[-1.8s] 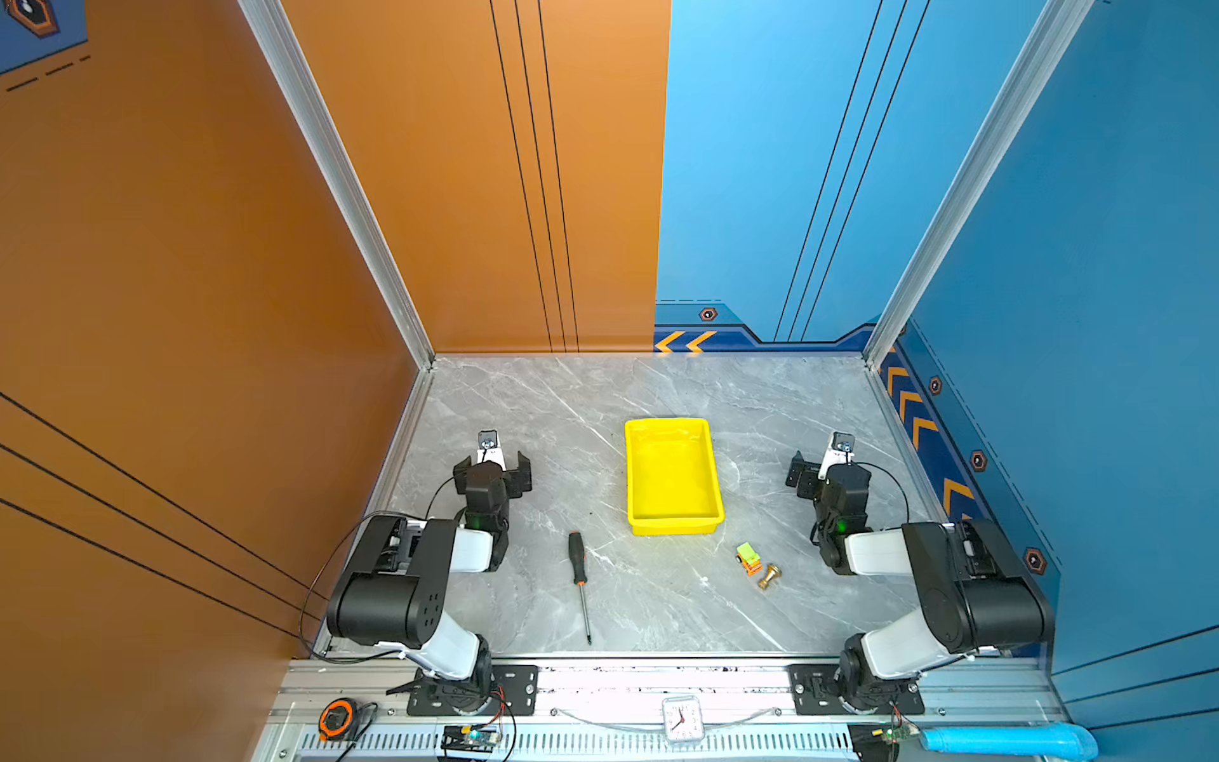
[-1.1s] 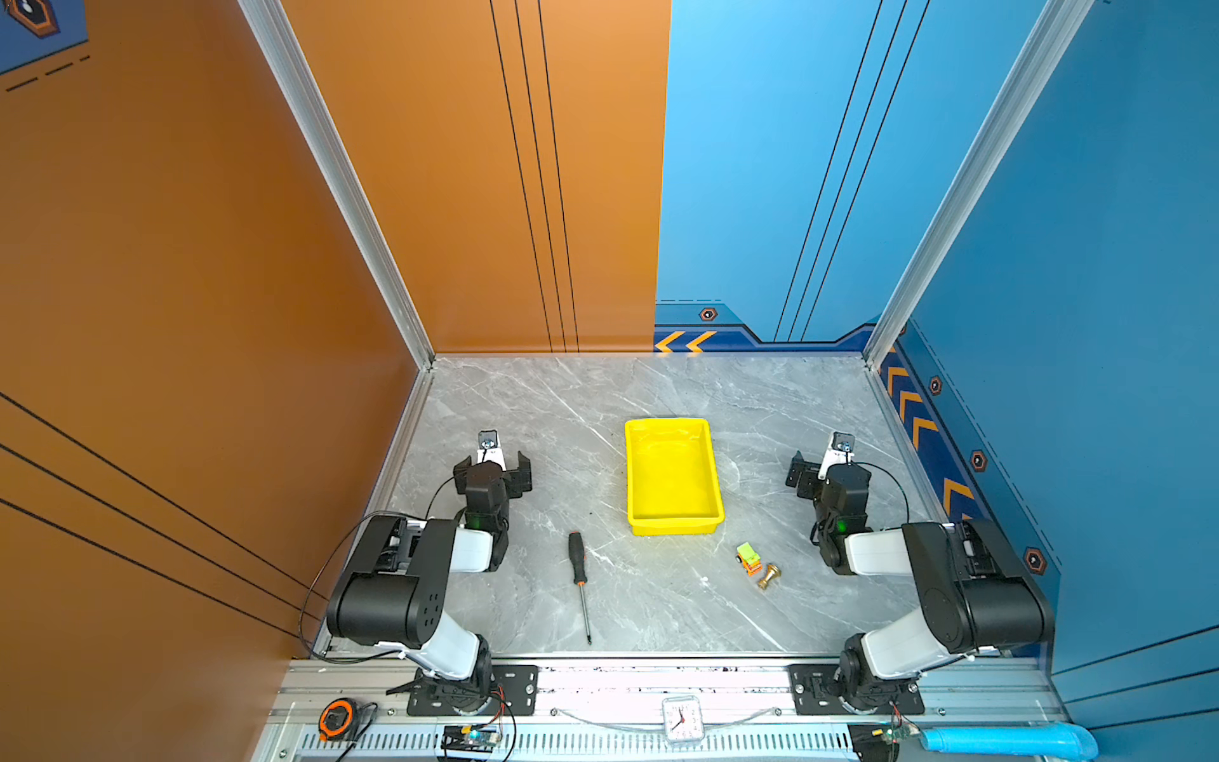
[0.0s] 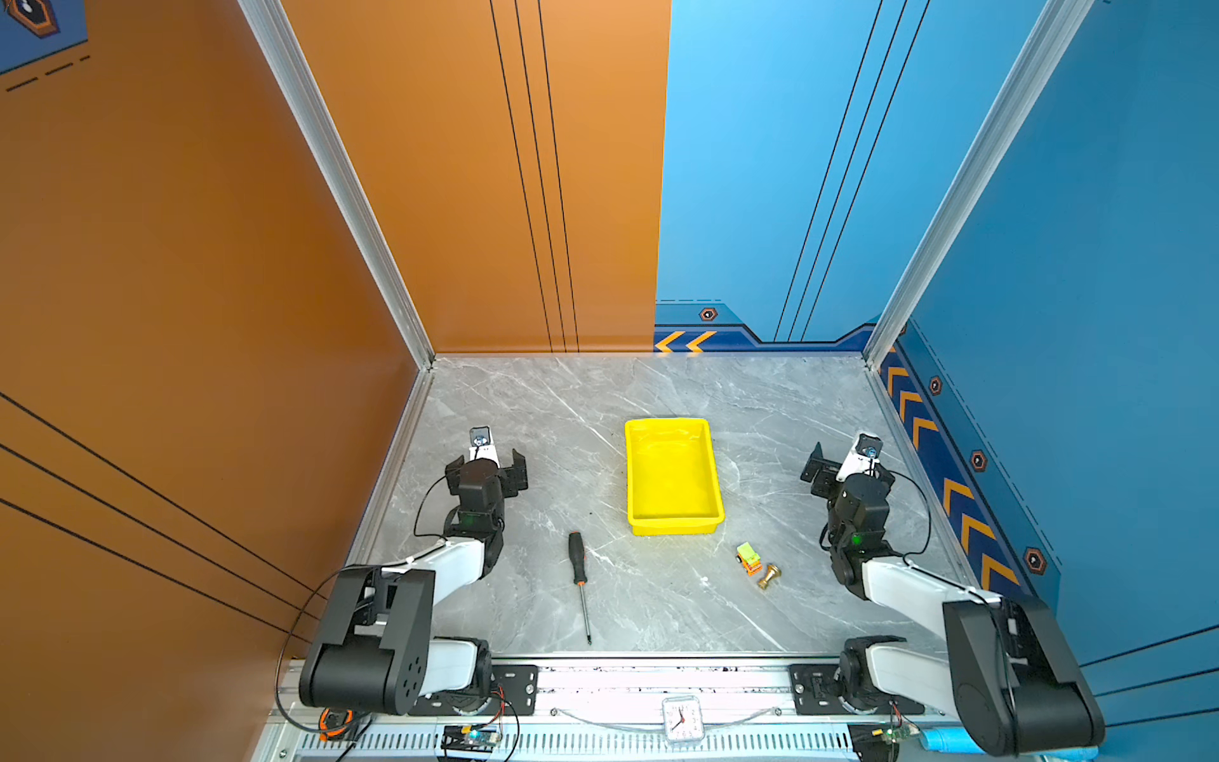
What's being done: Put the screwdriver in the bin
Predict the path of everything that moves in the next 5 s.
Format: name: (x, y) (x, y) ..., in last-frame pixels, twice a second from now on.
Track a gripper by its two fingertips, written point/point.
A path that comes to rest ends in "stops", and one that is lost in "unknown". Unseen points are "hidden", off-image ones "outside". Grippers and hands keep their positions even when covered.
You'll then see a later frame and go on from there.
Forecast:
black-handled screwdriver: (581, 579) (581, 579) (581, 579) (581, 579) (581, 579) (581, 579) (581, 579) (581, 579) (581, 579) (582, 565) (591, 502)
robot's left gripper: (465, 458)/(513, 453) (461, 464)/(512, 456) (468, 491)/(520, 481) (477, 512)/(528, 497) (486, 536)/(538, 519) (518, 546)/(568, 535) (545, 548)/(590, 542) (561, 557)/(594, 554) (573, 561)/(589, 559) (568, 556)/(583, 554) (575, 481)/(592, 480)
robot's right gripper: (818, 446)/(869, 460) (815, 440)/(870, 454) (780, 459)/(837, 463) (736, 467)/(790, 458) (694, 493)/(741, 470) (662, 529)/(703, 495) (649, 558)/(681, 516) (659, 560)/(691, 519) (672, 546)/(706, 508) (689, 535)/(724, 499) (696, 529)/(734, 496)

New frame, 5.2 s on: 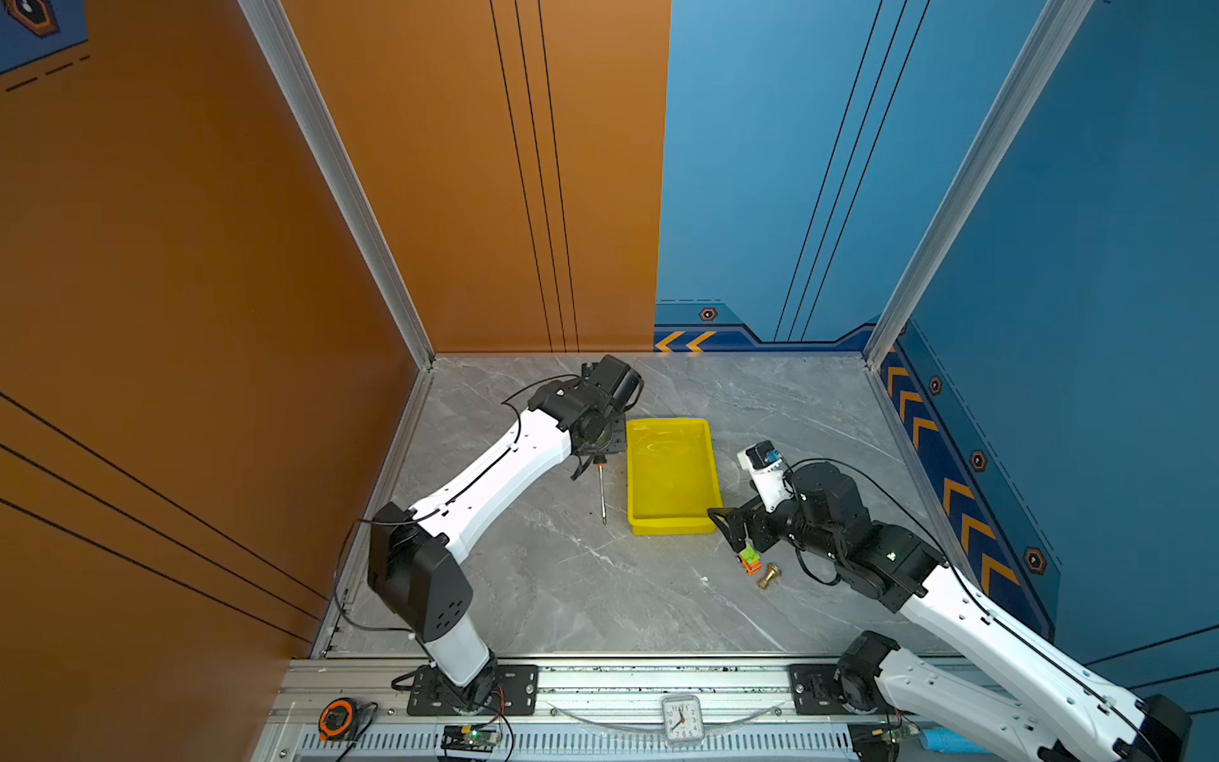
black-handled screwdriver: (600, 461) (646, 445) (666, 456) (668, 469) stops
robot's left gripper: (593, 440)/(609, 439) (648, 422)/(663, 422) (662, 436)/(677, 436) (662, 448)/(676, 448) (661, 459)/(675, 459) (661, 460)/(675, 460) (660, 463)/(674, 463) (656, 463)/(676, 462) (649, 462)/(681, 462) (629, 455)/(678, 459) (559, 471)/(611, 473)
robot's right gripper: (709, 512)/(750, 486) (724, 492)/(768, 473) (724, 492)/(768, 473) (726, 491)/(771, 472) (733, 489)/(779, 470) (736, 489)/(783, 471) (738, 489)/(786, 472) (739, 489)/(787, 471) (743, 487)/(791, 470) (744, 488)/(793, 470) (752, 483)/(803, 476)

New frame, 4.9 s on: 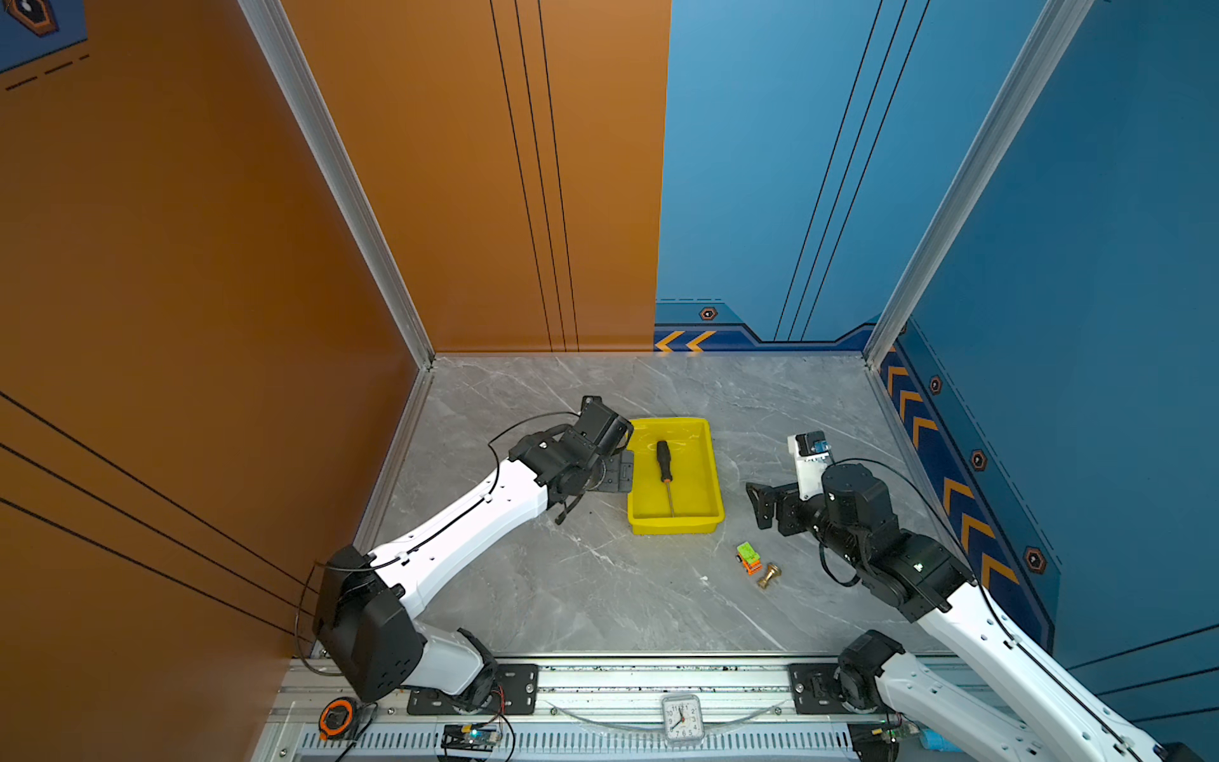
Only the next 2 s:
robot's left gripper: (572, 467)/(624, 470) (487, 500)/(540, 492) (454, 500)/(505, 490) (465, 476)/(513, 470) (472, 461)/(518, 456)
robot's right gripper: (748, 487)/(798, 476) (780, 478)/(836, 481) (813, 484)/(867, 492) (799, 467)/(850, 474) (801, 459)/(850, 469)

